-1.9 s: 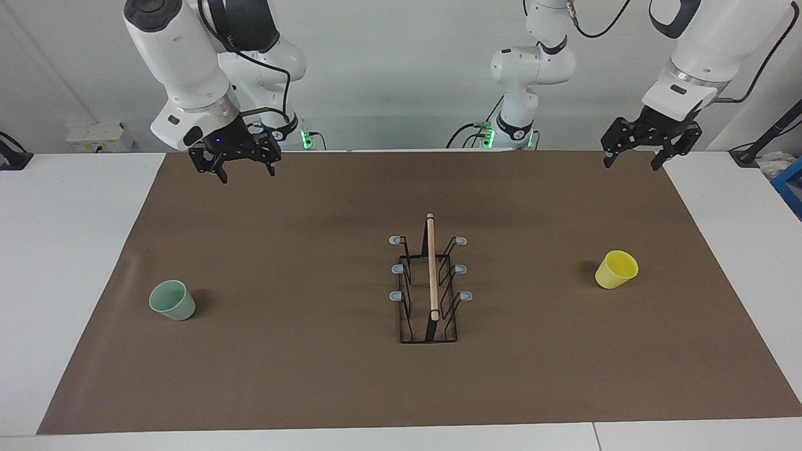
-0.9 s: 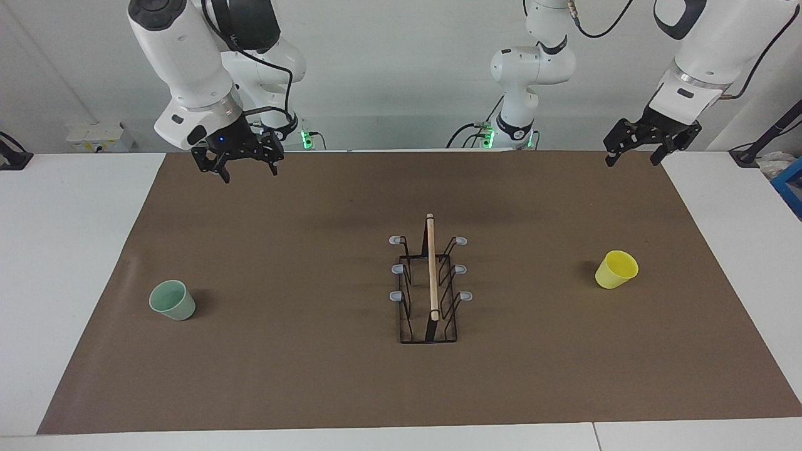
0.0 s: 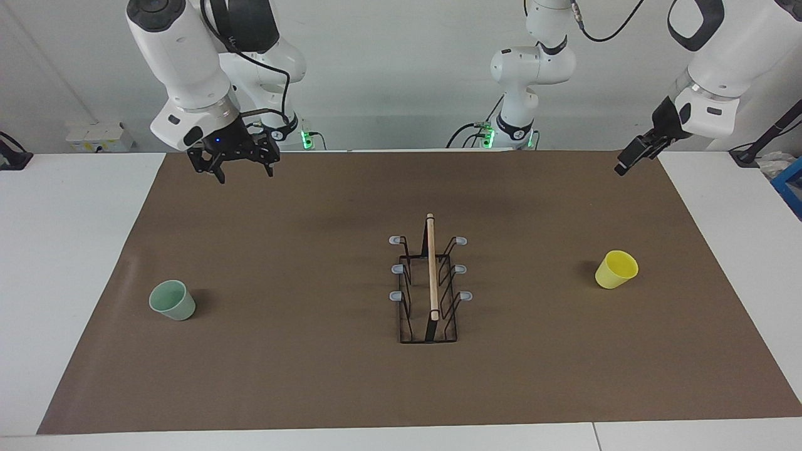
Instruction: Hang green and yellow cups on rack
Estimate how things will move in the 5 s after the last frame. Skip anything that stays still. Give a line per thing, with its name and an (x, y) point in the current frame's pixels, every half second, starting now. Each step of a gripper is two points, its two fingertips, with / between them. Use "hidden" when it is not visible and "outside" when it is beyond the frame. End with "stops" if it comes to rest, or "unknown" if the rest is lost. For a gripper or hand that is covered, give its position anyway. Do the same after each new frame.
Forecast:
robot's left gripper: (621, 172)/(649, 156) (637, 214)/(643, 189) (659, 257)/(644, 226) (676, 282)/(654, 252) (657, 282)/(633, 255) (639, 276)/(613, 252) (635, 286)/(604, 264) (626, 293)/(595, 271) (613, 299)/(590, 283) (640, 302)/(614, 288) (637, 289)/(618, 275)
robot's right gripper: (225, 180)/(269, 174) (206, 180)/(252, 175) (179, 212)/(226, 203) (184, 256)/(223, 237) (175, 274)/(192, 242) (219, 286)/(219, 252) (251, 307)/(236, 277) (245, 308)/(231, 278) (237, 312)/(221, 282) (201, 317)/(193, 285) (183, 317)/(177, 286)

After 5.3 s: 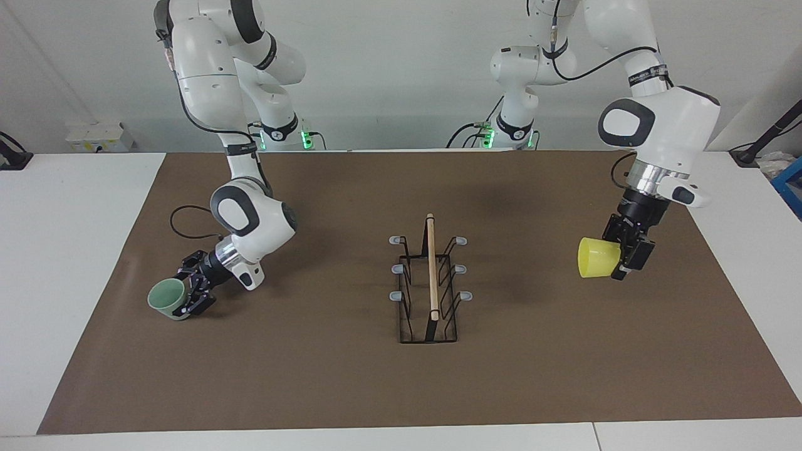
green cup: (170, 298) (165, 293) (166, 290) (189, 263) (210, 221) (216, 194) (254, 177) (320, 176) (361, 186) (384, 209) (389, 223)
yellow cup: (601, 258) (534, 242) (493, 232) (472, 232) (462, 238) (454, 251) stops
robot's left gripper: (617, 279)/(606, 266) (538, 263)/(548, 253) (491, 251)/(509, 243) (469, 249)/(488, 242) (459, 250)/(483, 244) (461, 250)/(490, 241) (479, 254)/(512, 245) (516, 255)/(552, 245) (582, 225)/(626, 224) (617, 199)/(662, 204) (619, 183)/(666, 189)
robot's right gripper: (176, 314)/(173, 284) (165, 312)/(164, 287) (166, 308)/(167, 286) (186, 280)/(194, 257) (201, 238)/(216, 215) (215, 211)/(232, 185) (261, 195)/(276, 167) (325, 194)/(336, 166) (372, 196)/(384, 170) (387, 221)/(399, 198) (391, 235)/(403, 213)

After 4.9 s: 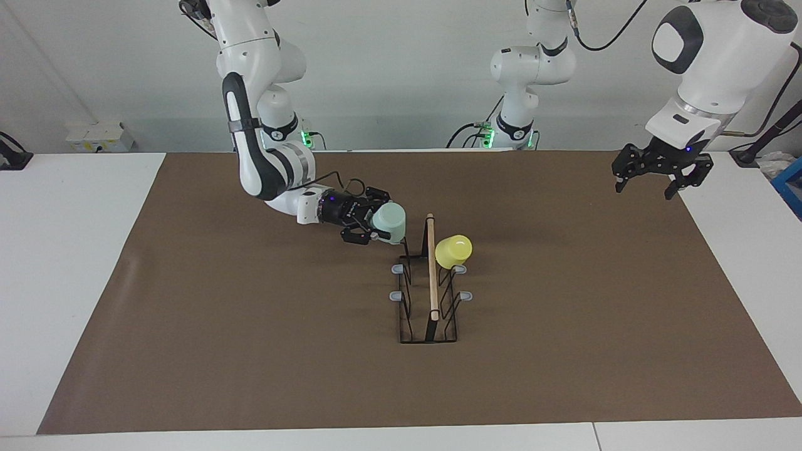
green cup: (388, 223) (390, 224) (393, 232) (394, 237) (398, 246) stops
robot's left gripper: (621, 190)/(666, 196) (615, 166)/(660, 174) (608, 166)/(653, 172) (606, 165)/(652, 171) (607, 165)/(653, 171) (611, 166)/(656, 172) (614, 167)/(661, 173) (614, 168)/(661, 175) (612, 166)/(658, 171) stops
robot's right gripper: (391, 235)/(403, 212) (393, 236)/(404, 214) (396, 245)/(408, 222) (396, 249)/(408, 227) (396, 253)/(408, 231) (385, 261)/(399, 232) (341, 274)/(353, 247) (312, 279)/(323, 252) (288, 276)/(297, 246) (268, 242)/(286, 210) (258, 224)/(283, 192)

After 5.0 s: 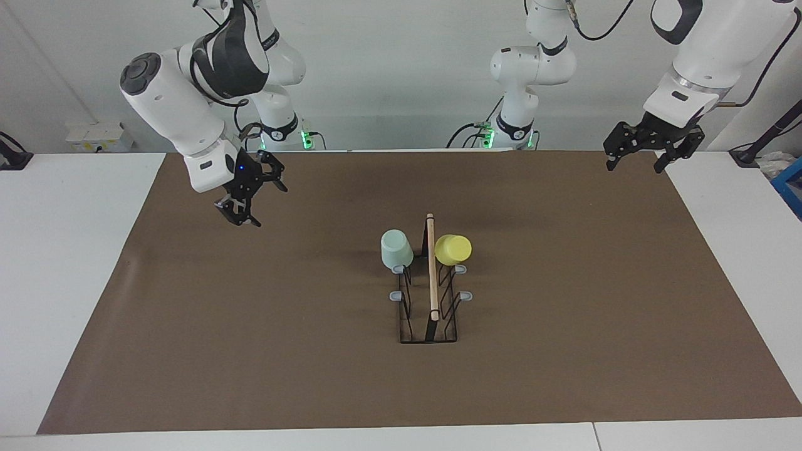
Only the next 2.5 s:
robot's right gripper: (259, 224)/(283, 192) (247, 225)/(274, 195) (232, 225)/(264, 199) (230, 205)/(270, 190) (237, 202)/(277, 190) (238, 201)/(278, 190)

